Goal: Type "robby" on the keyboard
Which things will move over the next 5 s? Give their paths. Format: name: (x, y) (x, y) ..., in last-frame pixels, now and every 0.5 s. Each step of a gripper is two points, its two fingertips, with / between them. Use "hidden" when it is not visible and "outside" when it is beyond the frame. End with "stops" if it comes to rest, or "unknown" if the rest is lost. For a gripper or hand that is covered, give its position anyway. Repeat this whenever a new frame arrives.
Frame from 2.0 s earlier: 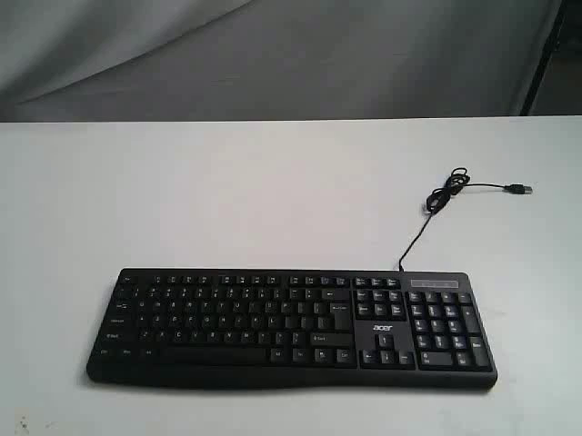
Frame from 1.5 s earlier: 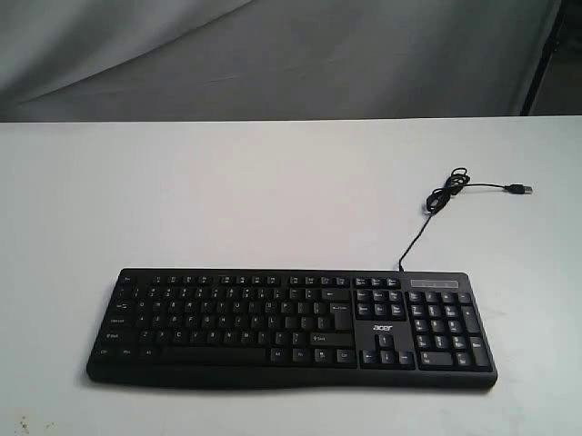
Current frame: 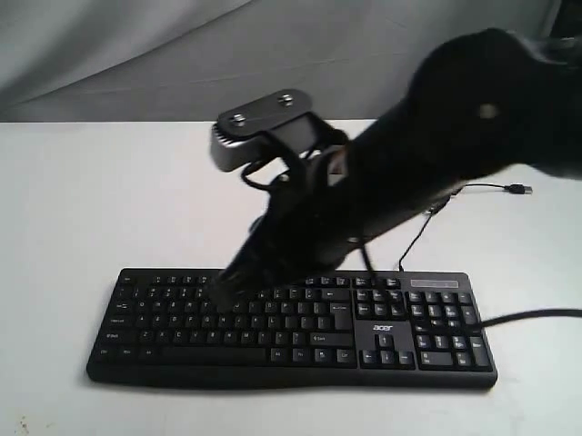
robot's right gripper: (255, 269)/(255, 269) (183, 285)/(183, 285) (180, 293)/(180, 293) (183, 298)/(183, 298) (184, 301)/(184, 301) (179, 278)/(179, 278) (268, 276)/(268, 276) (271, 290)/(271, 290) (268, 293)/(268, 293) (269, 296)/(269, 296) (269, 298)/(269, 298)

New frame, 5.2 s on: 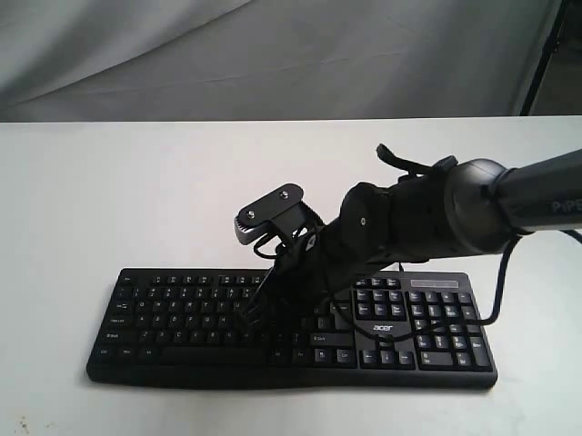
robot's right gripper: (269, 295)/(269, 295) (195, 298)/(195, 298) (198, 322)/(198, 322) (205, 334)/(205, 334) (206, 331)/(206, 331) (202, 300)/(202, 300) (210, 290)/(210, 290) (214, 291)/(214, 291) (217, 299)/(217, 299) (243, 241)/(243, 241) (417, 254)/(417, 254)

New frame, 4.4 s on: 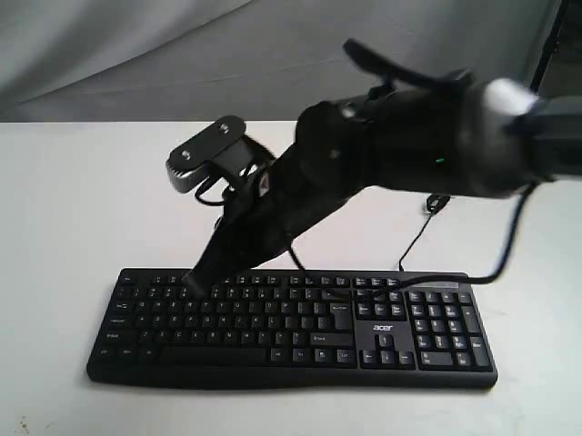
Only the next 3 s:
robot's right gripper: (220, 250)/(220, 250) (400, 250)/(400, 250) (537, 212)/(537, 212) outside outside outside outside

